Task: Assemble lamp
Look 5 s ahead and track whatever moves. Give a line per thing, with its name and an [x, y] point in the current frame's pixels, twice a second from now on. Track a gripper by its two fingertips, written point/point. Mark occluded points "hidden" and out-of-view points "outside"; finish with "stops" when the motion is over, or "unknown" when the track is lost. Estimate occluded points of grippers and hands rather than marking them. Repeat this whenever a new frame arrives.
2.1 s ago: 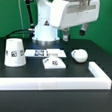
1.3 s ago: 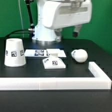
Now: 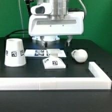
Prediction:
white lamp base: [54, 60] [54, 60] [54, 60] [54, 60] [53, 60] [63, 64] [77, 69] [83, 71] [82, 71] [82, 71] [81, 71]
gripper: [47, 47]/[65, 46] [45, 49]/[62, 48] [45, 53]/[62, 52] [46, 55]/[60, 54] [47, 55]/[60, 54] [58, 58]/[71, 57] [71, 63]/[85, 61] [77, 65]/[91, 64] [77, 65]/[91, 64] [77, 65]/[92, 64] [72, 63]/[90, 61]

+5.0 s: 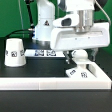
gripper: [72, 63]/[90, 61] [64, 47]/[81, 46] [73, 44]/[88, 43] [75, 45]/[90, 44] [78, 49]/[91, 47] [76, 50]/[89, 47] [75, 49]/[88, 47] [74, 51]/[88, 48] [74, 55]/[87, 52] [74, 58]/[86, 55] [75, 58]/[86, 56]

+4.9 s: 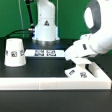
white lamp bulb: hidden [78, 52] [76, 41] [76, 40] [77, 38] [76, 37] [76, 36] [77, 34] [79, 33] [79, 34] [83, 39]
gripper: [74, 59]/[87, 55] [73, 54]/[84, 51] [69, 44]/[81, 40] [70, 44]/[82, 41] [70, 39]/[83, 37] [70, 36]/[84, 34] [70, 35]/[83, 34] [71, 34]/[82, 34] [73, 31]/[85, 32] [73, 32]/[85, 33] [77, 37]/[89, 38]

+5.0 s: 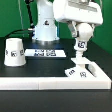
white lamp base: [81, 71] [81, 71] [81, 70] [81, 70] [80, 70] [80, 70] [80, 70] [80, 70] [80, 70] [79, 70] [77, 69]
white lamp bulb: [83, 39] [85, 41] [85, 44] [84, 46] [84, 46] [83, 46] [82, 46] [82, 46] [82, 46] [81, 46] [78, 45]
gripper: [77, 37]/[89, 38] [80, 39]/[91, 40] [79, 43]/[90, 43] [79, 44]/[90, 45] [79, 43]/[90, 45] [76, 42]/[90, 44] [77, 34]/[91, 37] [78, 39]/[91, 39] [78, 42]/[90, 40] [78, 42]/[89, 41] [78, 42]/[88, 41]

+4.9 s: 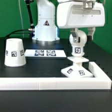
white lamp base: [77, 69] [76, 68] [76, 67] [76, 67] [76, 67] [76, 67] [76, 67] [78, 67] [81, 67] [82, 68] [82, 68]
white lamp bulb: [78, 45] [77, 45] [76, 44] [76, 44] [76, 44] [76, 44] [77, 44] [78, 44] [81, 44] [81, 44] [82, 44]
gripper: [79, 42]/[88, 41] [86, 42]/[86, 42] [85, 41]/[86, 41] [81, 42]/[89, 41] [73, 39]/[86, 37] [69, 41]/[82, 40] [71, 41]/[82, 40] [71, 41]/[83, 40] [74, 41]/[90, 40] [73, 41]/[89, 41] [75, 40]/[89, 41]

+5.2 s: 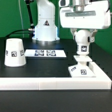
white lamp bulb: [83, 44] [84, 45] [84, 46] stops
gripper: [77, 40]/[90, 41] [80, 41]/[89, 43] [80, 41]/[90, 43] [78, 42]/[96, 42] [78, 43]/[98, 42] [80, 43]/[95, 41] [82, 44]/[91, 41] [87, 44]/[87, 42] [87, 44]/[86, 42] [86, 44]/[86, 42] [81, 44]/[90, 42]

